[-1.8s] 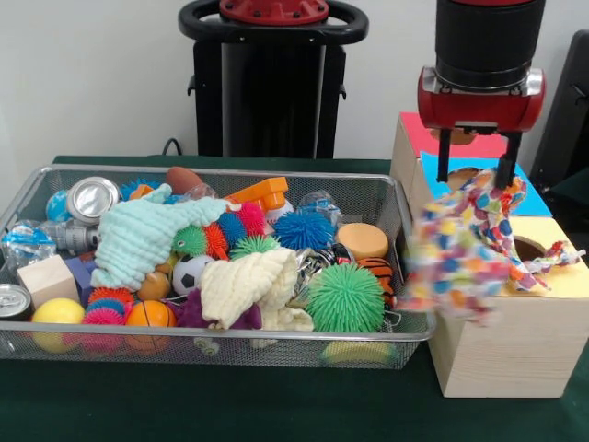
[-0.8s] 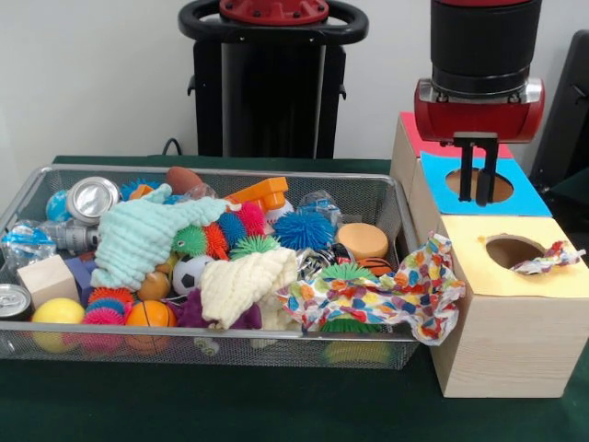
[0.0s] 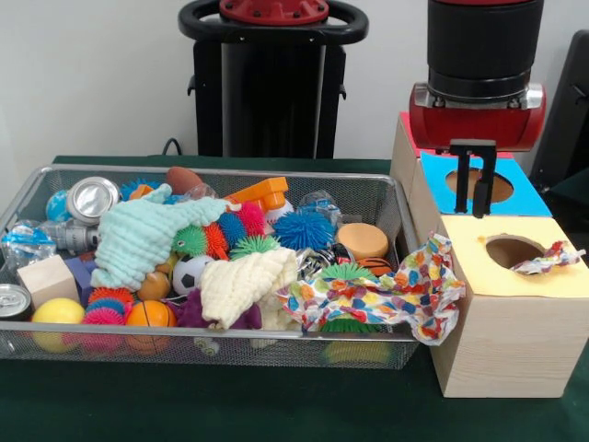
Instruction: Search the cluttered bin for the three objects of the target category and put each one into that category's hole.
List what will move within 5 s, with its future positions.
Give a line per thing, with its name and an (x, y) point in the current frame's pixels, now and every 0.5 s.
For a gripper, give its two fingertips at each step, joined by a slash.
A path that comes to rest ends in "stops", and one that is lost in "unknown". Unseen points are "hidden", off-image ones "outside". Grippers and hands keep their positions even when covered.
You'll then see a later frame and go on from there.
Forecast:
gripper: (462, 214)/(462, 214) (457, 230)/(408, 226) (422, 239)/(371, 233) (402, 255)/(353, 249) (399, 260)/(350, 253) (394, 263)/(346, 256) (372, 285)/(323, 277) (365, 312)/(320, 304) (369, 320)/(325, 312) (384, 316)/(341, 309) (384, 307)/(343, 300)

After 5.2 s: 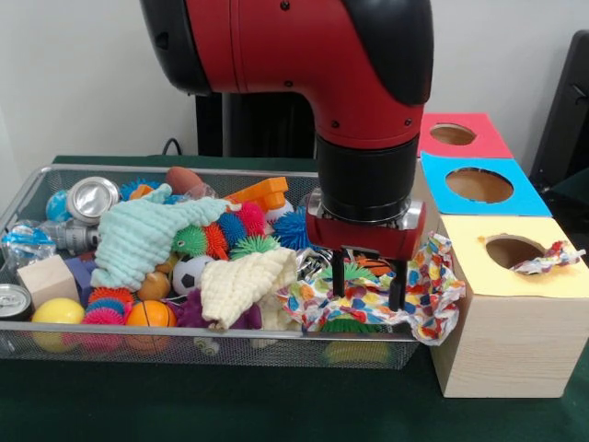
gripper: (384, 305)/(343, 298) (377, 301)/(338, 295) (370, 305)/(332, 300) (374, 305)/(336, 300) (371, 304)/(359, 303) (367, 308)/(367, 308) (367, 304)/(367, 304) (370, 284)/(370, 284) (375, 278)/(375, 278) (395, 299)/(356, 296) (397, 321)/(358, 317)

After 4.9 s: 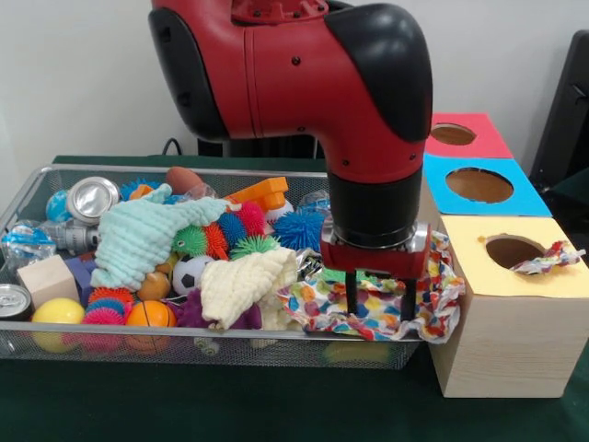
large crumpled polka-dot paper: (383, 300) (380, 303) (383, 307) (389, 308) (395, 305) (398, 298) (402, 305) (406, 324) (407, 336) (411, 333) (414, 323)
gripper: (397, 321)/(358, 317) (400, 327)/(363, 323) (384, 328)/(384, 328) (392, 328)/(392, 328) (404, 321)/(404, 321) (411, 301)/(411, 301) (419, 296)/(419, 296) (422, 316)/(422, 316) (425, 325)/(425, 325) (430, 321)/(430, 321) (433, 307)/(433, 307)

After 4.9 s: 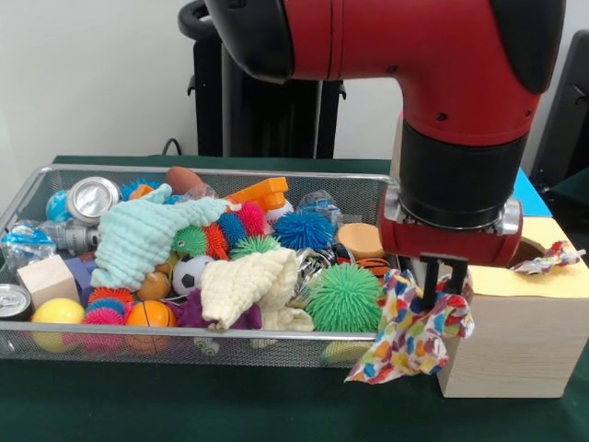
large crumpled polka-dot paper: (413, 325) (421, 308) (431, 289) (421, 272) (424, 249) (448, 225) (457, 219) (418, 255) (366, 299) stops
gripper: (432, 310)/(432, 310) (441, 291)/(441, 291) (451, 273)/(451, 273) (439, 257)/(439, 257) (435, 230)/(435, 230) (457, 207)/(457, 207) (505, 179)/(505, 179) (535, 156)/(535, 156) (518, 147)/(518, 147) (494, 163)/(494, 163) (436, 215)/(436, 215)

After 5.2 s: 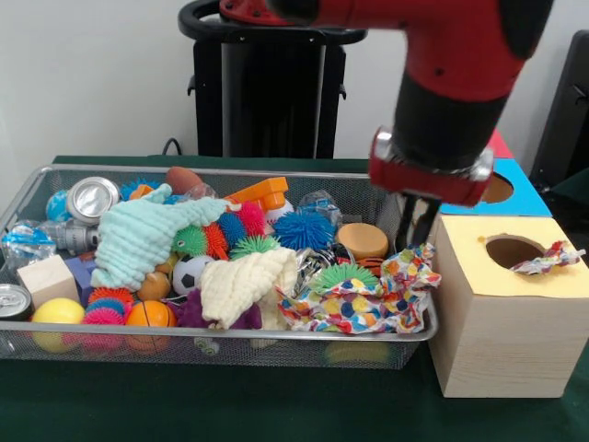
gripper: (402, 242)/(402, 242) (343, 294)/(343, 294) (354, 331)/(314, 319) (370, 343)/(329, 332) (383, 346)/(342, 335) (384, 344)/(343, 334) (385, 320)/(346, 311) (385, 296)/(348, 288) (386, 294)/(350, 287) (388, 301)/(352, 293) (391, 313)/(354, 306)

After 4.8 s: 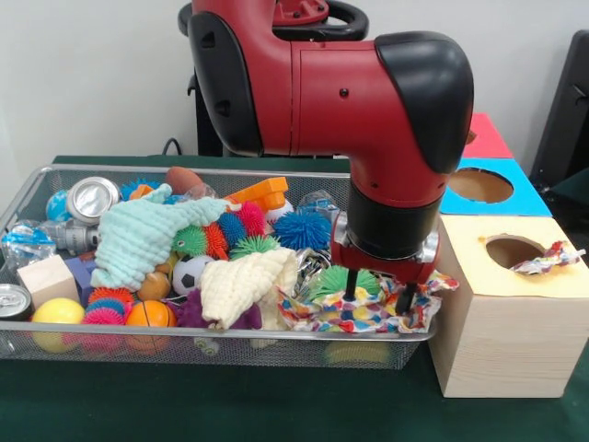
gripper: (390, 307)/(353, 300) (392, 318)/(355, 311) (393, 318)/(357, 312) (396, 320)/(360, 313) (388, 326)/(388, 326) (390, 321)/(390, 321) (392, 318)/(392, 318) (401, 319)/(365, 313) (404, 319)/(367, 313) (402, 322)/(366, 317) (393, 333)/(358, 327)

